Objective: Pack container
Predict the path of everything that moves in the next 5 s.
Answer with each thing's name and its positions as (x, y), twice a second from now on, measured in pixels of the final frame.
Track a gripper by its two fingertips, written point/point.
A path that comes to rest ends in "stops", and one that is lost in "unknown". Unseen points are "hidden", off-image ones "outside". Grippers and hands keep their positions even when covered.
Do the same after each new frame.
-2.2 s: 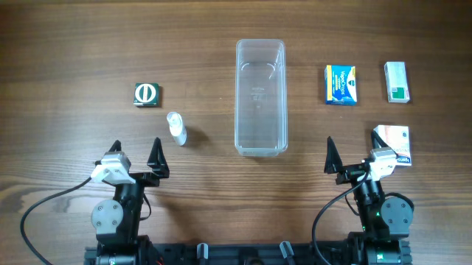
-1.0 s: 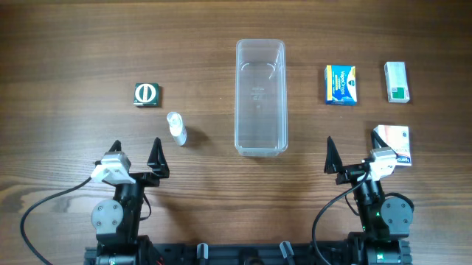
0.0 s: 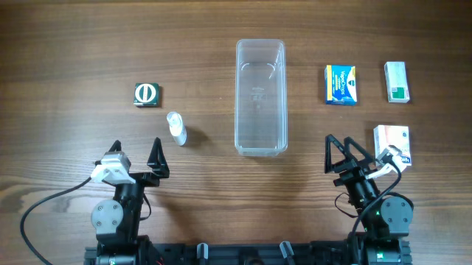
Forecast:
robot's right gripper: (329, 137)/(346, 138) (328, 143)/(348, 125) (355, 67)/(400, 70) (329, 83)/(364, 80) (332, 86)/(365, 84) (328, 87)/(360, 86) (322, 89)/(354, 87) (323, 86)/(353, 85) (324, 85)/(353, 84) (326, 87)/(355, 85) (327, 89)/(353, 87)

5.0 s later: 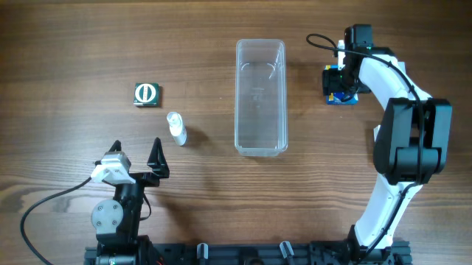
blue and yellow VapoDrops box: (341, 85) (301, 78) (260, 72) hidden (257, 77) (258, 84) (260, 91) (260, 91) (260, 91) (260, 90) (259, 86)
robot's right gripper: (327, 89)/(353, 87) (317, 65)/(346, 63) (246, 80)/(276, 79) (248, 68)/(275, 69) (248, 77)/(274, 78) (245, 76)/(273, 76) (259, 89)/(268, 87) (263, 110)/(263, 110) (261, 109)/(262, 109) (260, 110)/(261, 110) (257, 108)/(257, 108)

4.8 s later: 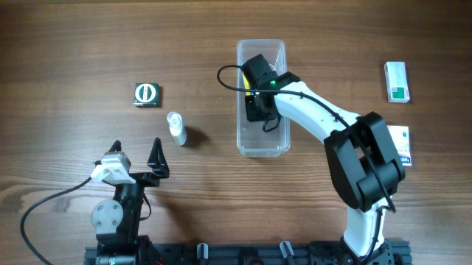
robot's right gripper: (260, 112)/(260, 112) (255, 103)/(255, 103) (260, 102)/(260, 102) (259, 100)/(259, 100) (260, 73)/(270, 72) (400, 49)/(445, 54) (385, 72)/(422, 73) (382, 83)/(416, 84) (379, 87)/(410, 88) (382, 88)/(405, 88) (390, 80)/(407, 81)

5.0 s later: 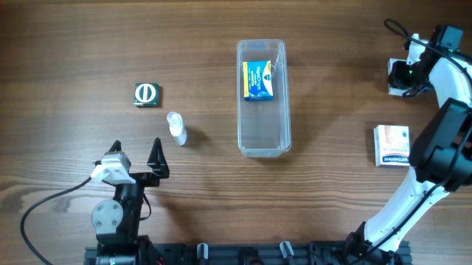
narrow white Panadol box: (399, 77) (399, 49) (323, 94) (302, 107) stops
white Hansaplast box: (392, 146) (392, 146) (392, 146) (392, 146) (392, 146) (392, 146) (394, 145) (396, 145) (386, 132) (326, 73) (294, 63)
robot's right gripper: (390, 80)/(407, 81) (390, 51)/(408, 53) (330, 44)/(353, 42) (357, 63)/(386, 66) (383, 122)/(418, 133) (376, 136)/(413, 142) (375, 145)/(411, 151) (375, 146)/(407, 151) (386, 131)/(411, 138) (323, 63)/(351, 66) (257, 51)/(284, 54)

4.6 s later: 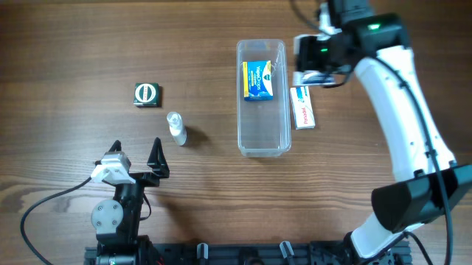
white Hansaplast box: (314, 61) (288, 63) (267, 65) (265, 67) (260, 71) (258, 70) stops
robot's right gripper: (297, 61)/(324, 62) (255, 55)/(281, 57) (251, 63)/(275, 66) (248, 69)/(272, 71) (245, 70)/(270, 72) (244, 68)/(270, 70) (244, 69)/(270, 70) (305, 48)/(346, 44) (312, 89)/(346, 86) (302, 110)/(331, 108) (293, 117)/(321, 114)

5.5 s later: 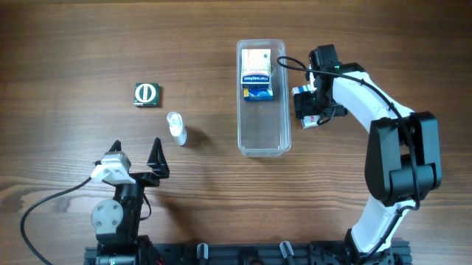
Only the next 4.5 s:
narrow white Panadol box: (306, 107) (313, 102) (313, 102) (313, 102) (314, 102) (316, 100) (314, 96) (292, 79) (270, 61) (261, 55)
robot's right gripper: (301, 114)/(330, 111) (305, 104)/(332, 99) (303, 103)/(328, 99) (303, 103)/(328, 99) (304, 105)/(325, 102) (308, 106)/(323, 104) (309, 98)/(324, 97) (269, 59)/(285, 57) (253, 55)/(269, 55) (253, 54)/(268, 55)

